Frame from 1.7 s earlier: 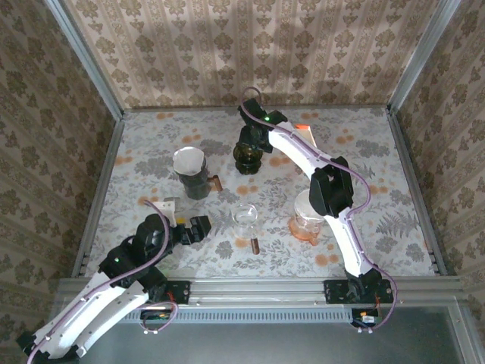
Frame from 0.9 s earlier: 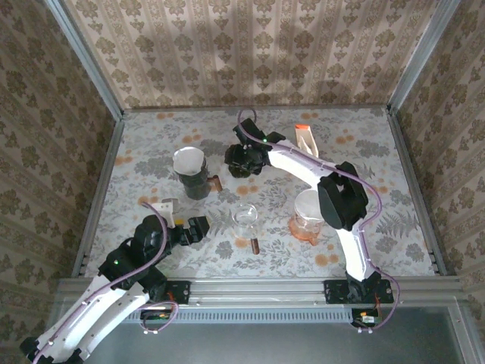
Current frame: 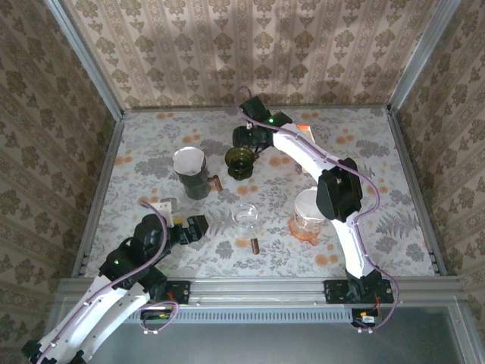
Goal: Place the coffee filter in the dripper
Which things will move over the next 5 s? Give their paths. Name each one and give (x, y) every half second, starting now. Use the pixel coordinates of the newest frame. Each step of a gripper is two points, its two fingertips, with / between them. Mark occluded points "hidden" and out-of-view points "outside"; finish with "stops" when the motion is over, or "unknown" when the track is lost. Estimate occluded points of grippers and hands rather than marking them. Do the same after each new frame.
dark green glass dripper: (240, 162) (240, 162) (240, 162) (236, 165) (234, 165) (234, 164) (235, 163) (235, 162) (240, 181) (245, 201) (245, 208)
robot's right gripper: (239, 141)/(255, 141) (259, 135)/(267, 134) (259, 143)/(263, 142) (258, 163)/(262, 162) (253, 159)/(266, 154) (243, 173)/(255, 165) (243, 173)/(252, 167) (245, 172)/(247, 170) (250, 168)/(252, 166) (263, 216)/(266, 214) (262, 221)/(264, 219)

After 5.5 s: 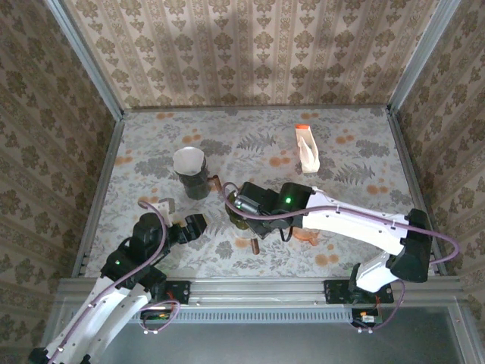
white paper coffee filter: (307, 152) (307, 152) (307, 152) (307, 152) (307, 152) (303, 148) (297, 142) (292, 136) (266, 171) (244, 199) (243, 203)
robot's left gripper: (182, 223)/(203, 217) (182, 223)/(203, 218) (183, 223)/(203, 218) (182, 223)/(203, 218) (185, 222)/(206, 216) (185, 221)/(206, 215) (186, 220)/(207, 214) (187, 214)/(207, 209) (188, 211)/(209, 208) (192, 204)/(211, 205) (203, 202)/(222, 207)
robot's right gripper: (259, 221)/(261, 219) (252, 225)/(266, 212) (268, 191)/(286, 182) (300, 142)/(310, 141) (302, 142)/(311, 141) (304, 146)/(310, 144) (307, 142)/(307, 142) (300, 134)/(300, 134) (273, 185)/(274, 184) (251, 187)/(252, 187) (252, 188)/(253, 188)

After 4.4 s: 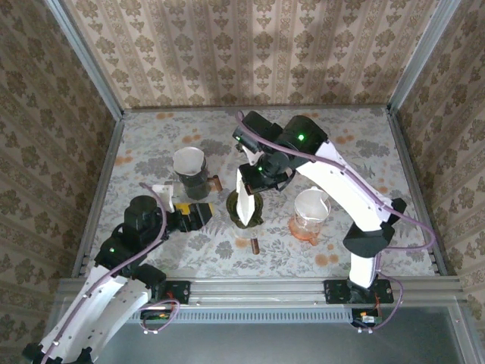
robot's left gripper: (192, 205)/(211, 206) (201, 201)/(219, 205) (212, 201)/(232, 210) (219, 197)/(235, 204) (217, 195)/(233, 200) (216, 194)/(233, 199) (216, 197)/(232, 200) stops
robot's right gripper: (251, 188)/(252, 188) (252, 188)/(253, 187) (251, 195)/(252, 194) (252, 201)/(256, 200) (250, 203)/(266, 199) (251, 204)/(268, 199) (256, 197)/(264, 193) (255, 190)/(257, 189) (255, 191)/(258, 189) (248, 199)/(263, 188) (245, 202)/(261, 191)

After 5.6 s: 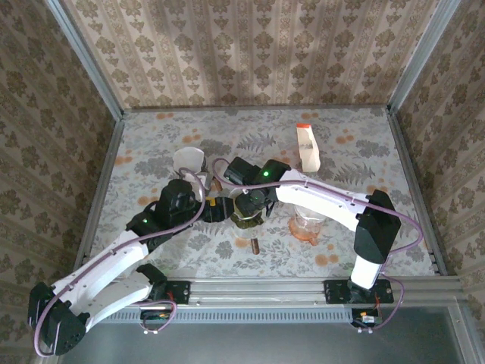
robot's right gripper: (247, 208)/(262, 196) (246, 207)/(262, 197) (246, 200)/(265, 189) (260, 200)/(277, 191) (258, 199)/(277, 190) (256, 197)/(275, 188) (253, 197)/(272, 188) (248, 189)/(266, 180) (248, 188)/(266, 181) (250, 190)/(268, 183) (255, 194)/(275, 187)

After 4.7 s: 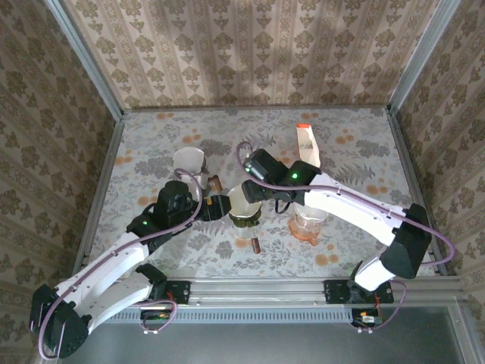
robot's right gripper: (250, 189)/(269, 181) (257, 202)/(276, 195) (255, 199)/(274, 193) (254, 201)/(273, 194) (251, 195)/(270, 188) (257, 194)/(276, 187) (251, 195)/(271, 188) (256, 195)/(275, 188) (266, 183)/(287, 177) (273, 189)/(295, 184) (273, 190)/(295, 185)

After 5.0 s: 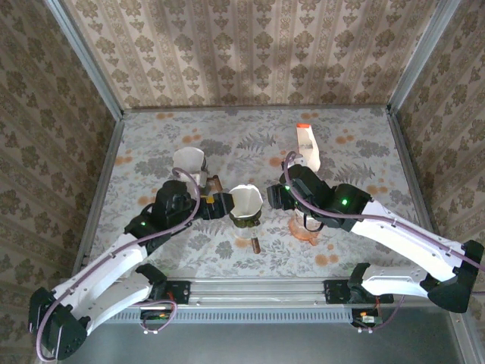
grey carafe with lined dripper: (193, 174) (193, 174) (193, 174) (193, 174) (193, 174) (193, 174) (203, 173) (213, 173) stops
robot's left gripper: (214, 199)/(233, 198) (176, 169)/(200, 169) (141, 180)/(149, 170) (155, 180)/(159, 172) (170, 181)/(172, 176) (177, 175)/(179, 171) (188, 174)/(190, 171) (204, 175)/(205, 172) (184, 184)/(186, 180) (145, 157)/(164, 143) (139, 177)/(167, 173)
robot's right gripper: (273, 190)/(295, 185) (278, 187)/(301, 183) (288, 191)/(310, 186) (289, 189)/(312, 185) (294, 188)/(316, 184) (297, 188)/(319, 184) (298, 188)/(320, 184) (300, 189)/(323, 186) (301, 190)/(323, 187) (298, 190)/(323, 187) (301, 192)/(330, 188)

